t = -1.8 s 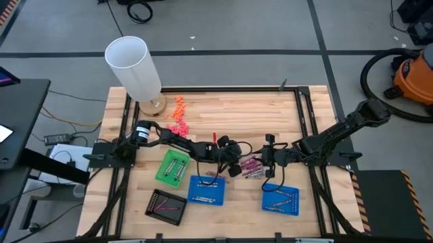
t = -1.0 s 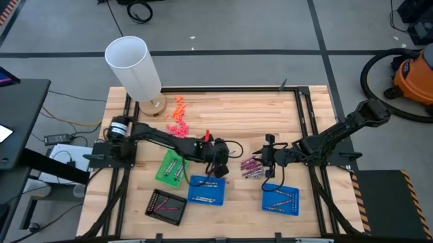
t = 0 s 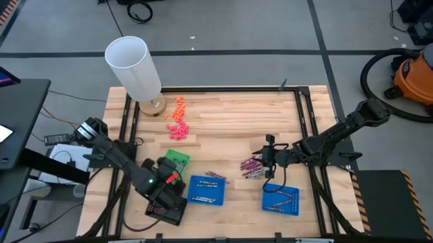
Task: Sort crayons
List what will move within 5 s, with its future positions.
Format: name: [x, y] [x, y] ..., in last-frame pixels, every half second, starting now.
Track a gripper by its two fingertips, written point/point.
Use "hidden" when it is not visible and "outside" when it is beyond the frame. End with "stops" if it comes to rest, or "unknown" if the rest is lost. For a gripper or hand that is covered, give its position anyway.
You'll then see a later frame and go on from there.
robot's left gripper: [170, 173]/[171, 173] [172, 174]/[172, 174] [174, 170]/[178, 174] [194, 164]/[196, 170] [209, 163]/[211, 169] [217, 162]/[218, 168] [220, 164]/[220, 170] [218, 163]/[218, 169] [215, 173]/[214, 179] [217, 167]/[216, 173] [216, 170]/[215, 176]
robot's right gripper: [252, 158]/[252, 154] [252, 158]/[252, 154] [251, 154]/[251, 150] [245, 156]/[245, 152] [243, 163]/[243, 159] [246, 166]/[246, 163] stops

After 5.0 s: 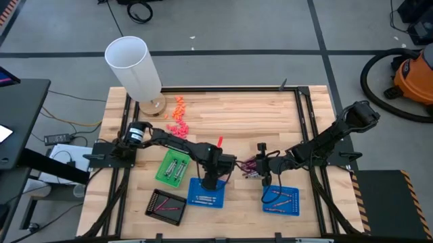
robot's left gripper: [216, 170]/[215, 176] [212, 161]/[211, 167] [211, 159]/[211, 165] [220, 152]/[220, 158] [223, 149]/[222, 155] [222, 152]/[221, 155] [221, 152]/[221, 153] [219, 153]/[219, 153] [228, 168]/[228, 168] [233, 166]/[233, 167] [236, 166]/[236, 166]

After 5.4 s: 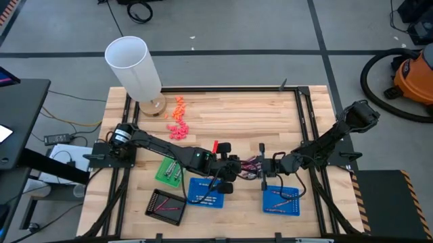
pink crayon: [246, 167] [249, 168] [264, 171] hidden hidden hidden [283, 193] stops
robot's left gripper: [236, 167]/[236, 168] [235, 165]/[235, 171] [227, 169]/[227, 176] [229, 175]/[228, 181] [231, 180]/[230, 186] [231, 185]/[230, 191] [233, 187]/[233, 194] [234, 182]/[234, 189] [234, 169]/[235, 175] [221, 157]/[222, 162] [216, 156]/[216, 161]
robot's right gripper: [241, 169]/[241, 165] [242, 169]/[242, 168] [257, 175]/[257, 174] [286, 193]/[285, 192] [292, 198]/[292, 197] [290, 200]/[290, 196] [276, 184]/[275, 179] [259, 174]/[258, 170] [251, 172]/[250, 168] [247, 171]/[246, 167] [240, 173]/[239, 169]

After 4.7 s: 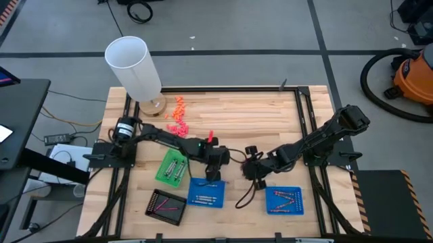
pale pink crayon: hidden hidden hidden hidden hidden hidden hidden [237, 165] [247, 163] [253, 161] [255, 160]
robot's left gripper: [219, 158]/[220, 164] [216, 156]/[216, 162] [215, 155]/[215, 160] [212, 154]/[212, 160] [212, 158]/[212, 158] [214, 157]/[214, 158] [220, 163]/[220, 163] [231, 165]/[231, 165] [243, 163]/[243, 163] [248, 160]/[248, 161] [249, 159]/[249, 160]
robot's right gripper: [244, 172]/[243, 168] [239, 173]/[238, 169] [239, 172]/[239, 168] [240, 174]/[239, 170] [240, 175]/[239, 171] [241, 172]/[241, 168] [244, 168]/[243, 164] [246, 168]/[245, 162] [244, 165]/[244, 157] [249, 163]/[249, 156] [252, 163]/[252, 156]

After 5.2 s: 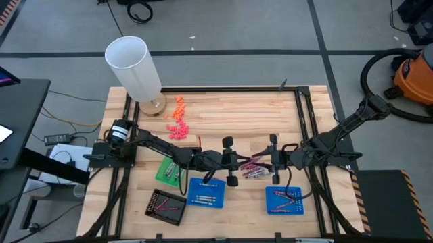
pale pink crayon: [256, 160] [255, 161] [255, 166] [266, 168] [273, 169] hidden hidden hidden hidden [264, 175] [269, 174]
robot's left gripper: [250, 159]/[250, 159] [250, 159]/[250, 160] [248, 159]/[249, 168] [247, 159]/[248, 168] [247, 158]/[248, 167] [246, 159]/[248, 168] [245, 159]/[247, 168] [244, 163]/[245, 172] [239, 161]/[240, 170] [231, 163]/[233, 171] [228, 163]/[230, 170]
robot's right gripper: [252, 163]/[252, 156] [253, 161]/[253, 160] [256, 167]/[255, 166] [271, 188]/[270, 187] [281, 191]/[280, 190] [289, 193]/[288, 192] [290, 194]/[290, 193] [291, 194]/[290, 192] [292, 193]/[290, 188] [273, 182]/[270, 176] [266, 180]/[264, 174]

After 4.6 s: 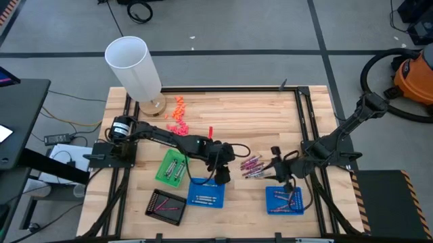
pale pink crayon: [264, 175] [271, 174] hidden hidden [281, 206] stops
robot's left gripper: [228, 164]/[230, 171] [229, 160]/[230, 168] [229, 158]/[230, 166] [229, 157]/[229, 165] [229, 157]/[229, 165] [229, 157]/[229, 165] [228, 157]/[229, 165] [232, 164]/[232, 172] [236, 171]/[236, 179] stops
robot's right gripper: [265, 177]/[263, 171] [271, 181]/[270, 175] [291, 188]/[290, 181] [298, 198]/[294, 193] [295, 198]/[290, 194] [291, 196]/[290, 196] [285, 202]/[283, 200] [283, 195]/[281, 193] [276, 177]/[275, 175] [262, 153]/[262, 150] [255, 139]/[256, 137]

